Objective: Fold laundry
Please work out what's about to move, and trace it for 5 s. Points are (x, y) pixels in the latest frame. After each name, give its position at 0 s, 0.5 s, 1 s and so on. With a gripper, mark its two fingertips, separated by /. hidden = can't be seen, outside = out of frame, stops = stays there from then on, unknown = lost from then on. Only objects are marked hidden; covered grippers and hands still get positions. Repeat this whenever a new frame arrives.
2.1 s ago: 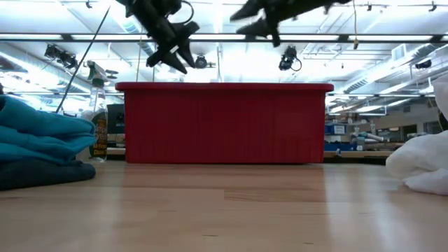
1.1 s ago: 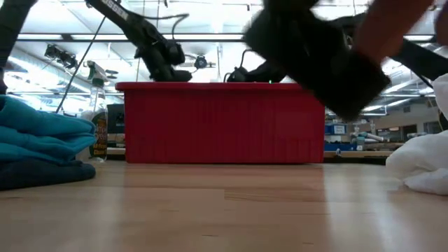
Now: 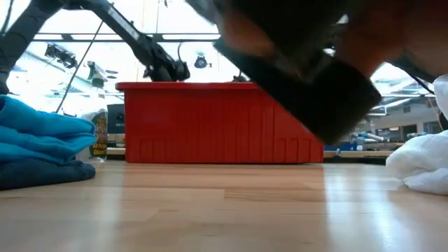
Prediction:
gray shirt: hidden hidden (225, 67) (248, 48) (265, 41) (263, 65) (241, 122) (224, 168) stops
robot's left gripper: (188, 131)/(194, 129) (189, 153)/(192, 152) (193, 54)/(193, 54) outside outside outside outside outside (196, 137)/(208, 121) (198, 171)/(210, 159) (216, 195)/(223, 189)
robot's right gripper: (214, 145)/(214, 145) (202, 103)/(203, 103) (219, 37)/(219, 37) outside outside outside outside outside/(286, 32) (313, 132)/(324, 139) (284, 149)/(296, 158) (310, 179)/(305, 183)

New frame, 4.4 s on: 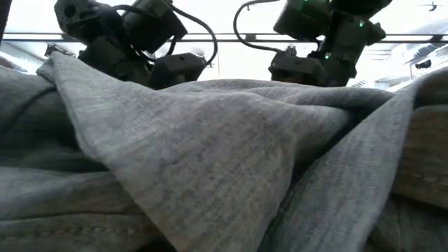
gray shirt: (224, 168) (224, 168) (224, 168) (215, 149) (212, 123) (237, 90) (262, 65) (286, 74) (307, 98) (354, 105) (260, 100)
robot's left gripper: (192, 166)/(203, 154) (216, 194)/(225, 186) (220, 192)/(220, 192) (231, 141)/(231, 141) outside outside outside outside outside outside outside
robot's right gripper: (287, 146)/(299, 154) (302, 171)/(300, 178) (307, 170)/(302, 175) (288, 133)/(288, 134) outside outside outside outside outside outside outside

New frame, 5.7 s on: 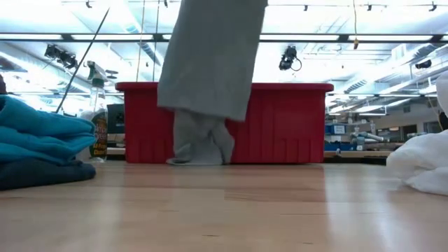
gray shirt: (209, 70) (293, 105) (331, 122) (300, 123) (278, 131) (267, 136) (273, 135) (279, 135) (286, 140) (272, 139) (263, 140)
red plastic bin: (225, 122) (225, 122) (225, 122) (225, 122) (225, 122) (224, 122) (218, 121) (213, 121) (215, 123) (218, 120) (218, 116)
robot's left gripper: outside outside outside outside (215, 20)/(215, 20) (206, 65)/(206, 65) (232, 97)/(232, 97) (196, 95)/(196, 95) (214, 102)/(214, 102) (221, 96)/(221, 96) (223, 88)/(227, 87)
robot's right gripper: outside outside outside (246, 1)/(246, 2) (240, 45)/(240, 45) (246, 66)/(246, 66) (264, 82)/(264, 83) (254, 67)/(254, 67) (268, 88)/(268, 88) (268, 93)/(268, 93) (272, 95)/(272, 95)

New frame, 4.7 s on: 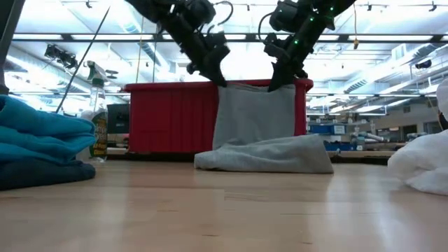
gray shirt: (260, 137) (265, 142) (270, 147) (269, 148) (267, 145) (272, 135) (290, 94) (274, 87) (283, 124) (288, 133) (294, 141)
robot's left gripper: (225, 87)/(225, 87) (211, 89)/(218, 87) (218, 110)/(215, 107) (220, 142)/(215, 144) (225, 164)/(222, 172) (213, 160)/(212, 160) outside outside (232, 39)/(233, 39) (239, 75)/(239, 75) (241, 82)/(240, 79)
robot's right gripper: (269, 93)/(269, 94) (272, 95)/(276, 96) (278, 84)/(282, 93) (278, 124)/(277, 129) (283, 172)/(286, 169) (293, 151)/(295, 154) outside outside (306, 33)/(307, 36) (311, 90)/(312, 93) (354, 105)/(350, 119)

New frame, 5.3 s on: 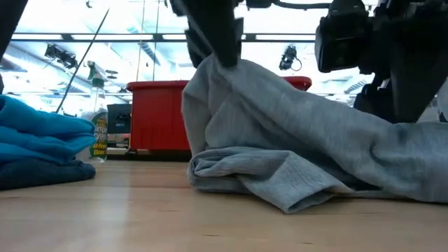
gray shirt: (298, 147) (300, 151) (296, 164) (287, 170) (281, 165) (262, 163) (221, 159) (205, 159) (193, 158) stops
folded white garment: (434, 161) (434, 161) (434, 161) (434, 161) (434, 161) (417, 156) (380, 145) (375, 144) (371, 144) (370, 146) (323, 129)
robot's left gripper: (231, 76)/(231, 61) (260, 59)/(265, 43) (249, 177)/(249, 176) (219, 134)/(219, 134) (250, 32)/(250, 30) (293, 13)/outside (248, 44)/(267, 15) (304, 68)/(326, 39) (302, 155)/(326, 138) (314, 173)/(341, 159) (280, 77)/(292, 54)
robot's right gripper: (409, 119)/(389, 150) (340, 66)/(333, 98) (364, 186)/(339, 186) (325, 142)/(311, 145) outside outside (370, 128)/(378, 143) (407, 71)/(412, 89) (436, 136)/outside (403, 168)/(418, 189) (367, 70)/(371, 85)

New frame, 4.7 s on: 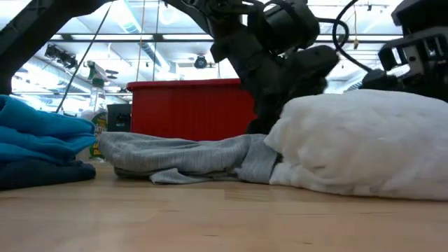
gray shirt: (193, 158) (192, 158) (191, 158) (185, 160) (185, 161) (238, 162) (263, 163) (279, 163) (295, 164) (283, 143) (227, 56)
folded white garment: (367, 145) (294, 119) (220, 93) (181, 112) (184, 122) (233, 123) (255, 124) (267, 124) (279, 125) (267, 94) (231, 17)
robot's left gripper: (307, 163)/(330, 148) (267, 19)/outside outside (198, 44)/(203, 24) (160, 128)/(164, 111) (203, 130)/(214, 110) (217, 90)/(230, 61) (191, 142)/(215, 98) (225, 183)/(248, 142) (243, 109)/(245, 99) (222, 29)/(222, 22)
robot's right gripper: (397, 155)/(403, 168) outside/(345, 16) (236, 12)/(237, 24) (201, 104)/(206, 114) (218, 98)/(242, 130) (264, 23)/(281, 55) (306, 59)/(328, 85) (304, 101)/(333, 134) (283, 141)/(310, 183) (268, 104)/(274, 121) (232, 19)/(233, 32)

